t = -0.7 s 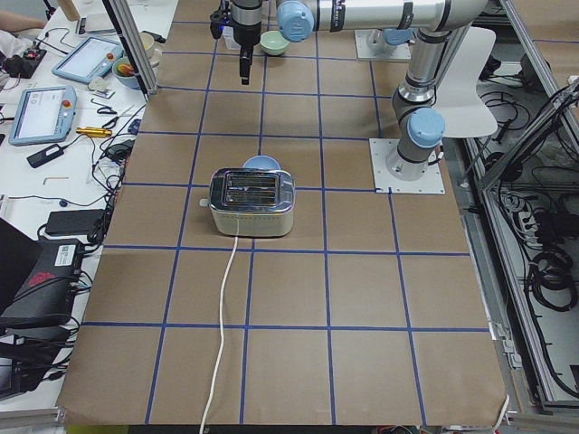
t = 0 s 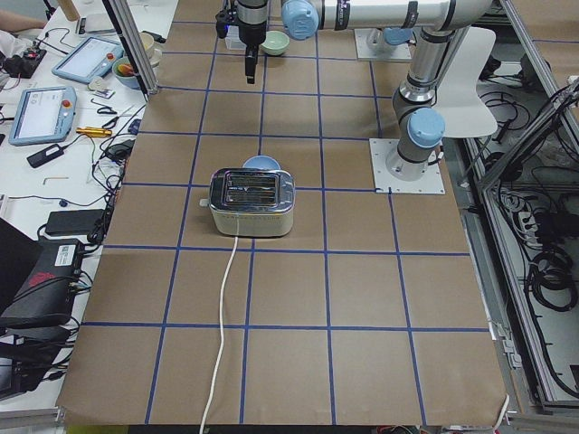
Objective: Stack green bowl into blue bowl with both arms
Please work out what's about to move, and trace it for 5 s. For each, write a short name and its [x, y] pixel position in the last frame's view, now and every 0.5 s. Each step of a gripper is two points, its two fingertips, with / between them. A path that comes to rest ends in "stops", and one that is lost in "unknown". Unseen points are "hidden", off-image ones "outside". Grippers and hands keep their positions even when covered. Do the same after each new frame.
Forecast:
blue bowl: [261, 169] [261, 169] [261, 169] [261, 169] [261, 169] [261, 169] [261, 168] [261, 166] [261, 164] [261, 147] [262, 114]
left gripper: [251, 84]/[251, 78] [252, 84]/[252, 78] [252, 84]/[252, 78] [253, 86]/[253, 79] [259, 111]/[258, 105] [265, 137]/[263, 131] [268, 152]/[265, 146] [265, 152]/[262, 147] [263, 153]/[260, 148] [261, 136]/[259, 132] [261, 103]/[259, 98]

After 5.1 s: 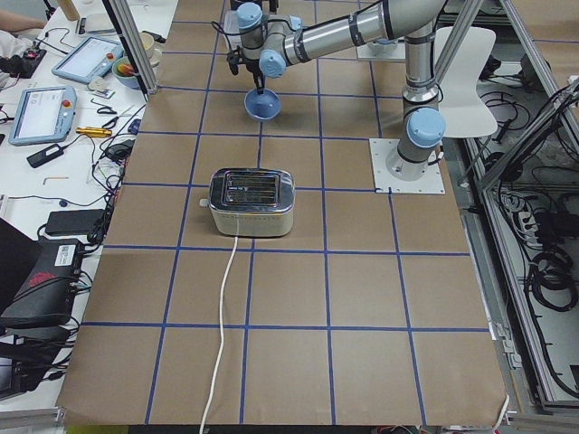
blue bowl: [262, 105] [268, 85] stops
green bowl: hidden hidden hidden [274, 42] [270, 39] [264, 46] [263, 62] [264, 75] stops
left gripper: [261, 94]/[260, 89] [265, 75]/[263, 70] [262, 73]/[261, 69] [258, 76]/[257, 71] [250, 86]/[250, 80] [253, 83]/[253, 77] [256, 76]/[256, 70] [256, 72]/[256, 66] [256, 74]/[256, 68] stops
right gripper: outside outside outside [274, 34]/[274, 30] [271, 31]/[271, 27] [265, 38]/[265, 34] [265, 54]/[265, 50] [266, 67]/[266, 62] outside outside outside

